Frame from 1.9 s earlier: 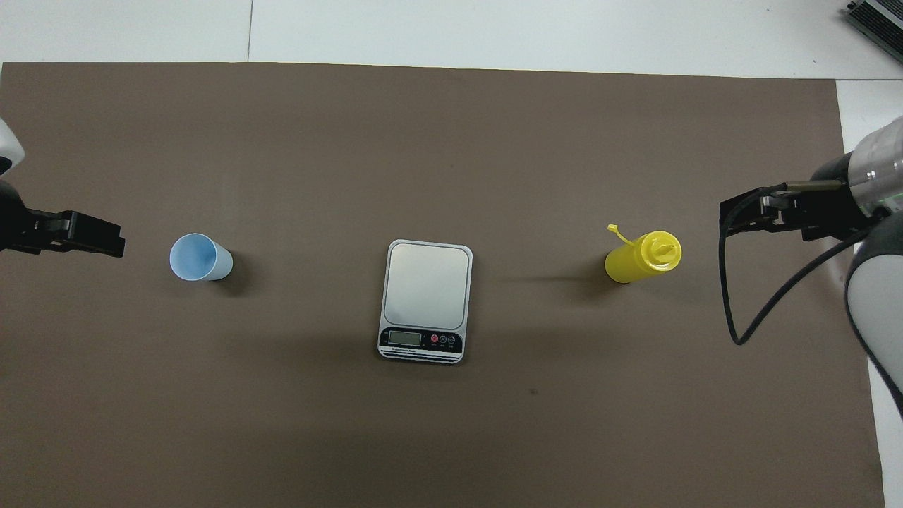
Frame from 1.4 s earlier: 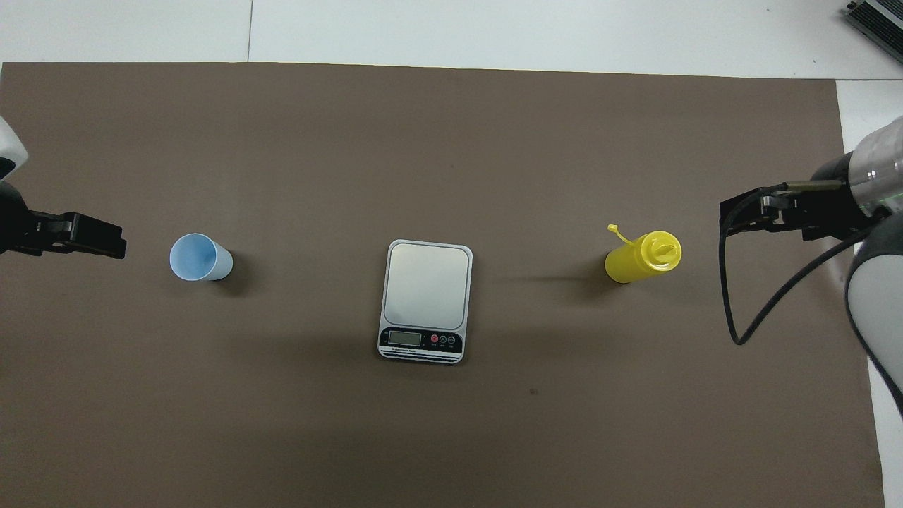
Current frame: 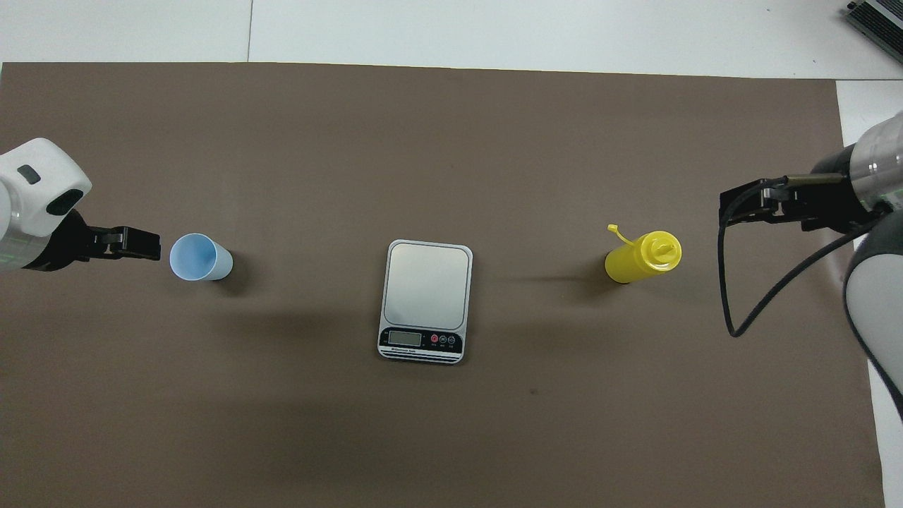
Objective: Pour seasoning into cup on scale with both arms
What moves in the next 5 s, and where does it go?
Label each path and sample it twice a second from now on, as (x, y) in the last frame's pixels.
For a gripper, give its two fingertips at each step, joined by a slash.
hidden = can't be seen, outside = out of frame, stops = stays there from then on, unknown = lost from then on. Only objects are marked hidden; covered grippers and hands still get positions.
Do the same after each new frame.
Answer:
light blue cup: (200, 257) (200, 257) (200, 257) (200, 257) (200, 254) (231, 240) (305, 229) (376, 254) (419, 273) (419, 268) (418, 264)
robot's left gripper: (159, 240)/(99, 249) (186, 237)/(134, 254) (197, 250)/(147, 268) (195, 255)/(159, 268) (181, 258)/(179, 259) (170, 222)/(168, 223) (308, 239)/(306, 239) (387, 272)/(385, 272) (398, 271)/(396, 272) (399, 264)/(397, 265) (400, 263)/(395, 263)
robot's right gripper: (795, 227)/(719, 222) (794, 232)/(718, 228) (794, 233)/(718, 228) (794, 233)/(718, 228) (794, 233)/(718, 228) (794, 233)/(718, 228) (794, 233)/(718, 228) (794, 233)/(718, 228) (793, 233)/(717, 229) (790, 236)/(715, 235) (798, 234)/(729, 250)

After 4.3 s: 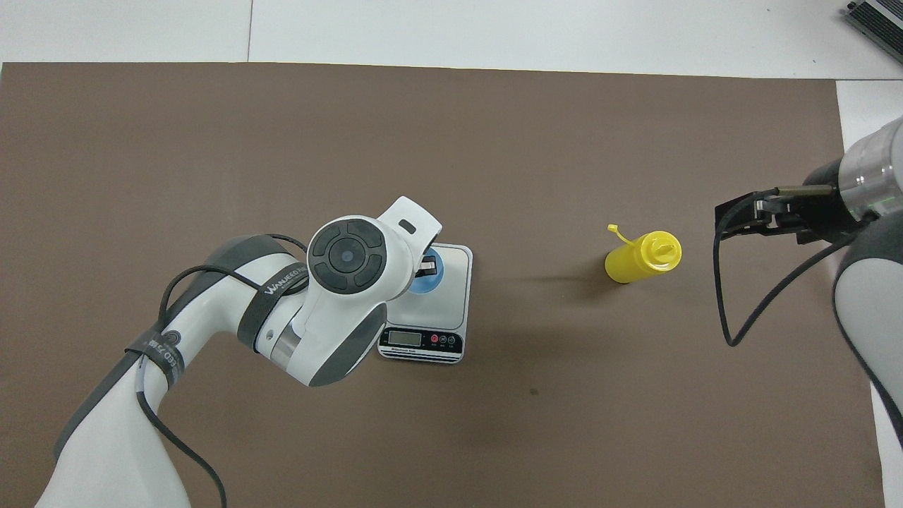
yellow squeeze bottle: (642, 257) (642, 257) (642, 257) (642, 257) (642, 257) (642, 257) (642, 257) (641, 256) (637, 255) (625, 253) (596, 245)
robot's left gripper: (399, 267)/(397, 267) (398, 263)/(396, 264) (408, 249)/(374, 255) (328, 222)/(266, 229) (201, 237)/(129, 234) (132, 244)/(56, 237) (125, 239)/(49, 234) stops
robot's right gripper: (791, 235)/(716, 231) (794, 237)/(722, 247) (799, 235)/(735, 254) (781, 217)/(727, 247) (746, 218)/(716, 261) (720, 237)/(707, 284) (695, 256)/(682, 301) (642, 246)/(627, 292) (635, 239)/(618, 284) (603, 233)/(592, 264) (581, 227)/(572, 257)

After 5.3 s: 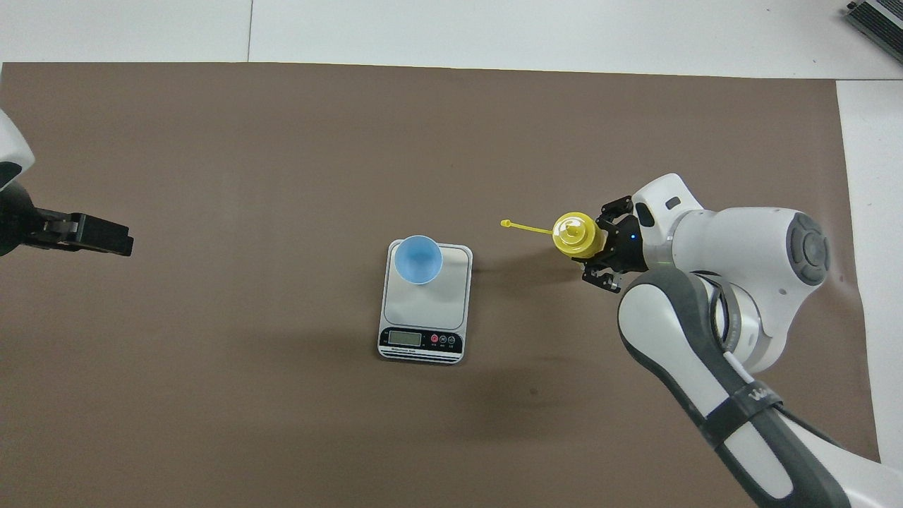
yellow squeeze bottle: (580, 237) (524, 237) (540, 221) (527, 216) (523, 217) (516, 223) (503, 235) (502, 235) (516, 224) (552, 203) (571, 209)
robot's right gripper: (563, 231)/(556, 261) (541, 227)/(536, 260) (549, 201)/(549, 235) (529, 193)/(539, 225) (518, 193)/(531, 223) (512, 199)/(526, 229) (497, 212)/(512, 241) (497, 209)/(512, 239) (515, 180)/(526, 212) (558, 191)/(552, 226) (592, 203)/(581, 236)

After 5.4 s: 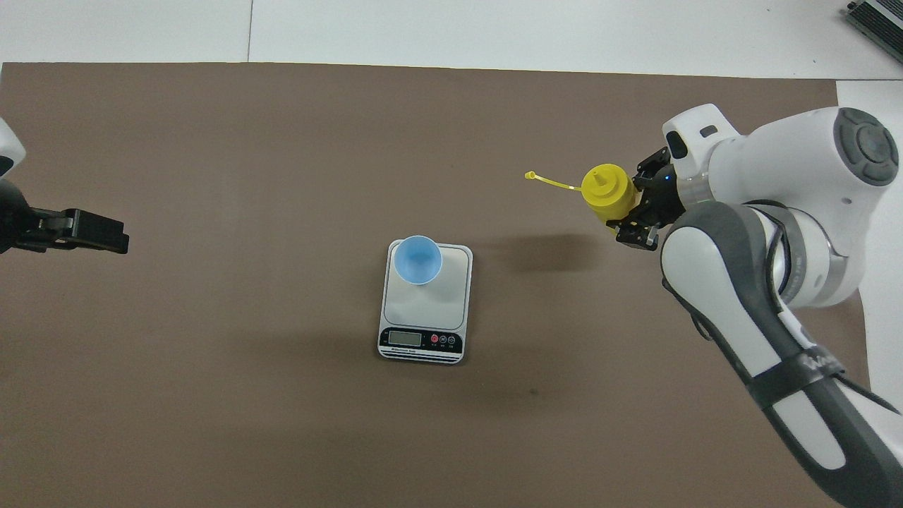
yellow squeeze bottle: (611, 195) (636, 215) (632, 233) stops
robot's right gripper: (618, 193)/(609, 224) (631, 208)/(622, 236) (621, 224)/(611, 249) (636, 210)/(617, 255) (662, 212)/(648, 261) (696, 209)/(679, 261) (707, 223)/(685, 276) (695, 208)/(657, 256) (728, 177)/(667, 210) (734, 211)/(663, 212) (739, 238)/(668, 236)

